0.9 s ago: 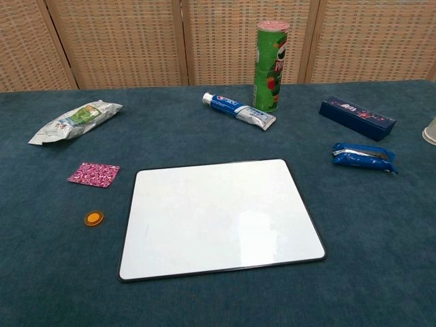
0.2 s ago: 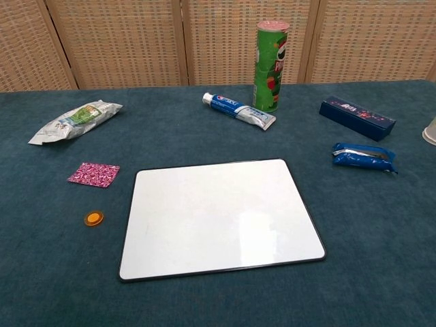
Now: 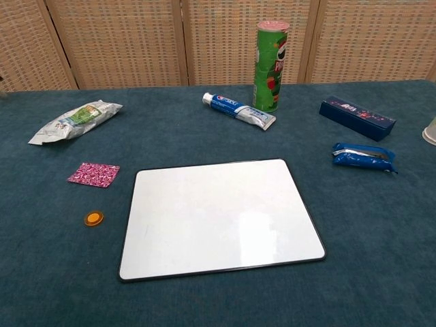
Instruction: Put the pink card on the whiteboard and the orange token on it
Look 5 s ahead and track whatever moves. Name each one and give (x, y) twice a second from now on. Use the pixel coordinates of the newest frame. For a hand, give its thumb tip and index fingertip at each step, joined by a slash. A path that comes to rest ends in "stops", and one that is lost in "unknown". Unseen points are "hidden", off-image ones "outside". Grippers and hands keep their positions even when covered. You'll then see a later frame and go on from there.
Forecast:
pink patterned card: (94, 175) (94, 175) (94, 175) (94, 175) (94, 176) (93, 170) (93, 153) (150, 167) (193, 203) stops
five-fingered robot hand: outside (45, 185)/(80, 146) (70, 187)/(102, 153) (76, 188)/(102, 159) (80, 186)/(99, 164) (78, 177)/(93, 159) (79, 159)/(91, 143) (132, 173)/(152, 145) (154, 204)/(197, 147) (100, 210)/(136, 174) (78, 224)/(103, 201)

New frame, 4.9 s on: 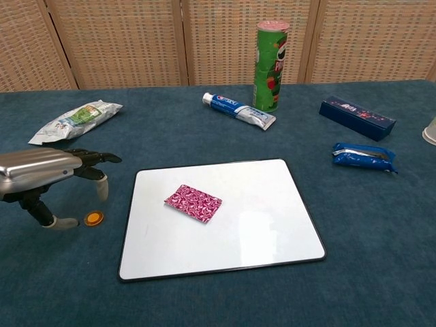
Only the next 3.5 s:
round orange token: (94, 218) (94, 218) (94, 218) (93, 218) (102, 193) (150, 183) (182, 192) (190, 197)
five-fingered robot hand: (78, 223)/(103, 200) (79, 227)/(104, 204) (80, 230)/(104, 208) (83, 226)/(102, 211) (94, 200)/(110, 188) (143, 190)/(157, 179) (177, 199)/(188, 188) (172, 188)/(203, 140)

